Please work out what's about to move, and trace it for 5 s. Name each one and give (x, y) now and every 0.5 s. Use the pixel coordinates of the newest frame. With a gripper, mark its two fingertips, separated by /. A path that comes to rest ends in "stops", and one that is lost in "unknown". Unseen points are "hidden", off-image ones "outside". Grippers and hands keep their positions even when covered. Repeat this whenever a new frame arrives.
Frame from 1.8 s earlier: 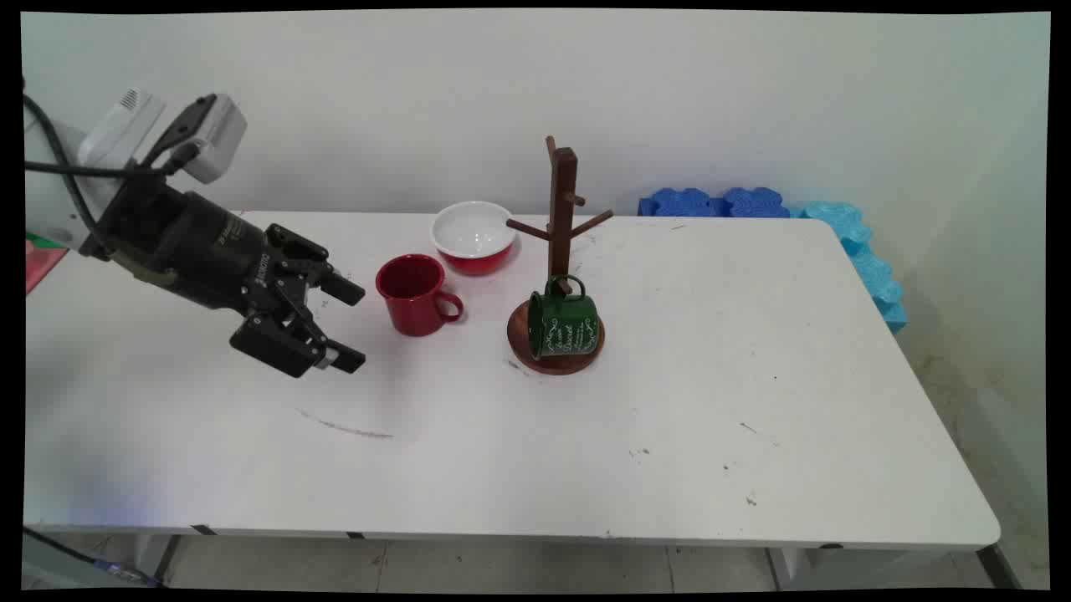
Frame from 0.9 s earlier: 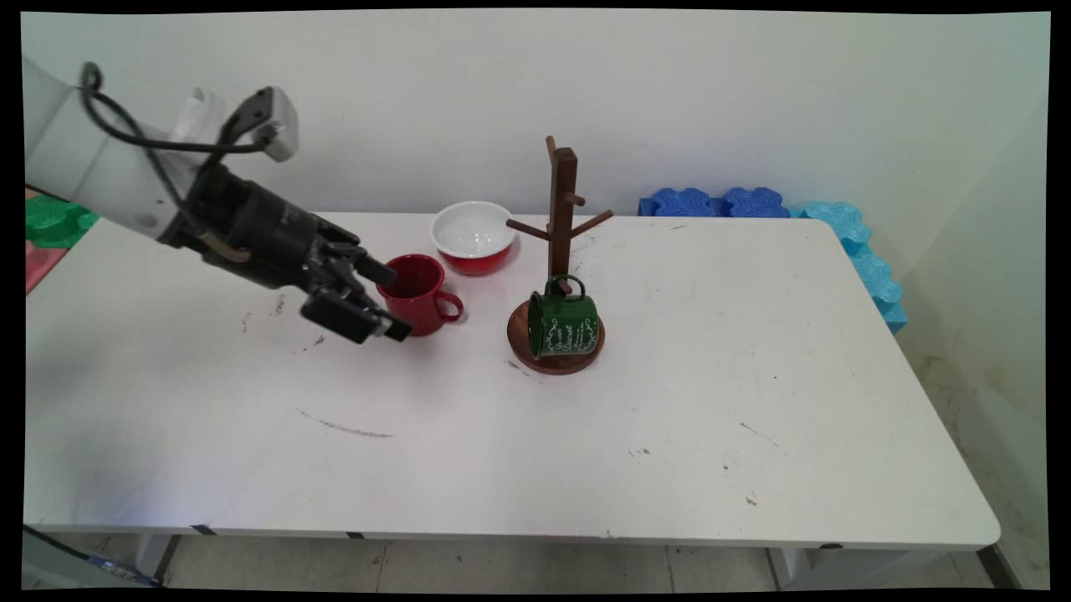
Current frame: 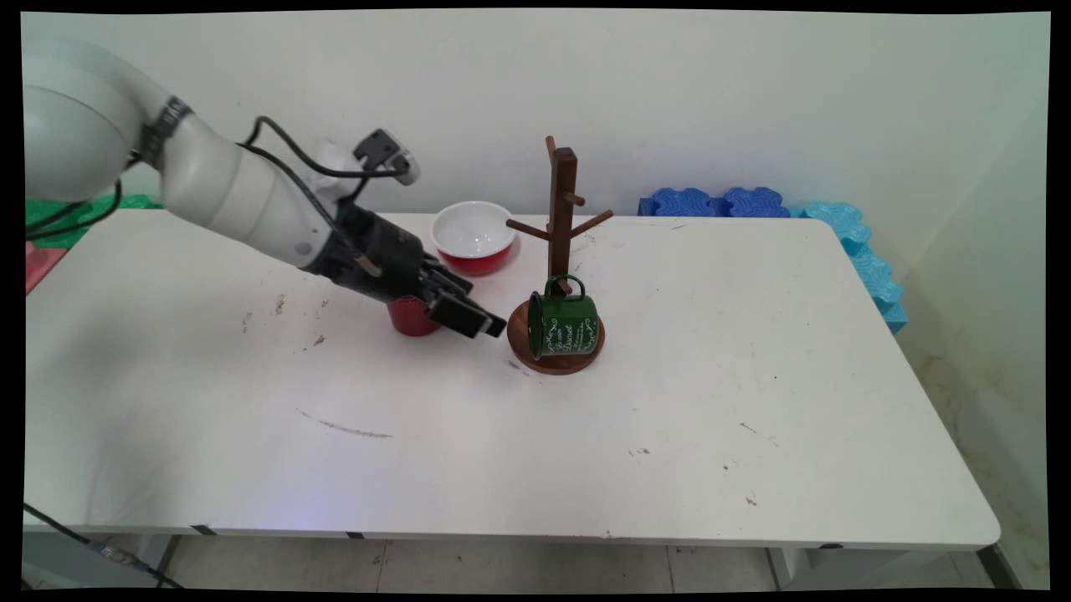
black robot gripper: (504, 326)/(472, 288) (526, 334)/(498, 300) (549, 342)/(523, 311) (568, 348)/(545, 320) (577, 347)/(557, 324) (576, 344)/(565, 331) (570, 342)/(561, 329) stops

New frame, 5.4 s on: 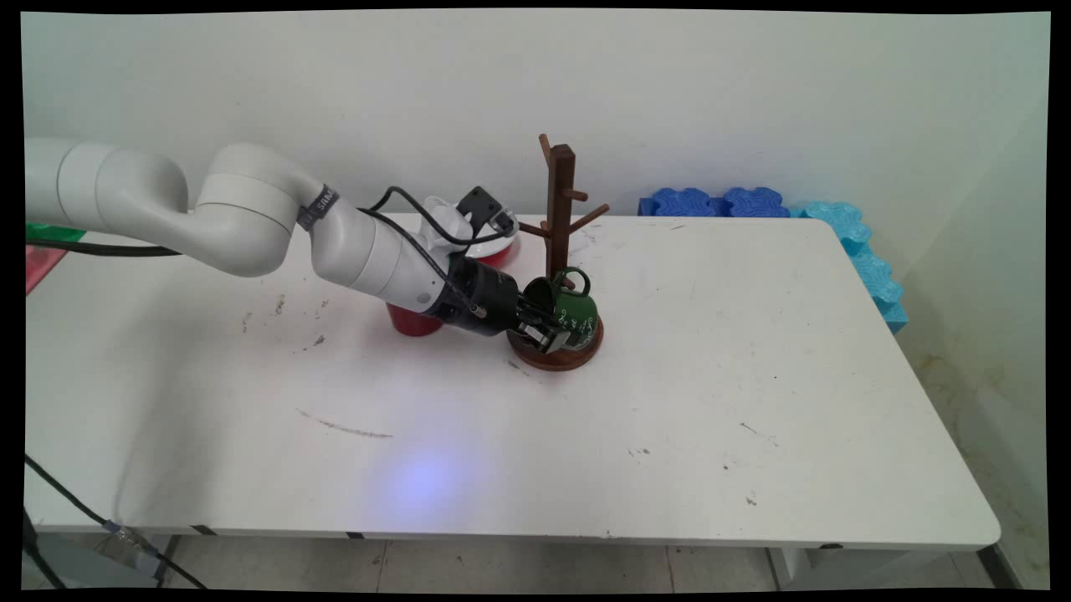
green patterned mug: (562, 311) (567, 314) (574, 320) (579, 329) (582, 341) (574, 349) (554, 351) (524, 351) (484, 351) (445, 353) (417, 353)
black robot gripper: (571, 334)/(564, 323) (574, 339)/(567, 327) (580, 345)/(574, 333) (585, 354)/(579, 343) (586, 368)/(579, 356) (576, 378)/(569, 366) (551, 381)/(546, 370) (516, 383)/(511, 371) (472, 383)/(467, 371) (430, 385)/(427, 373) (400, 385)/(398, 373)

